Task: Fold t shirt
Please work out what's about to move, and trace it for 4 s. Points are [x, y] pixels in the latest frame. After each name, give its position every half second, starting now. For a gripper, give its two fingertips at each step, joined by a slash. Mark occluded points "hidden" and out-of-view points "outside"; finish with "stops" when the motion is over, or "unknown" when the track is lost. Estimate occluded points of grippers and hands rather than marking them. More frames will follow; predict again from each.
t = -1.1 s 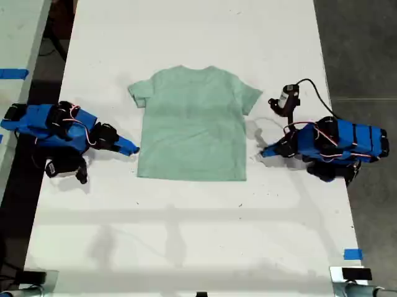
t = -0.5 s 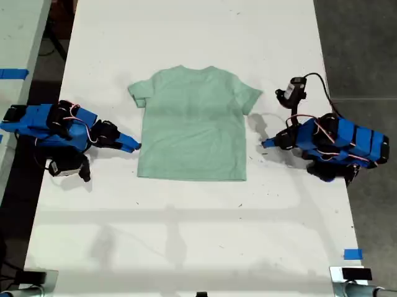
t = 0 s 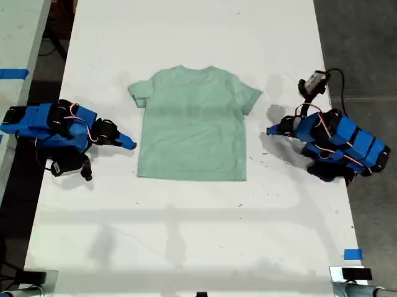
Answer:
robot's left gripper: [137, 147]/[137, 147] [139, 144]/[139, 144] [139, 136]/[139, 136] stops
robot's right gripper: [275, 133]/[272, 133] [264, 142]/[260, 141] [267, 145]/[263, 143] stops

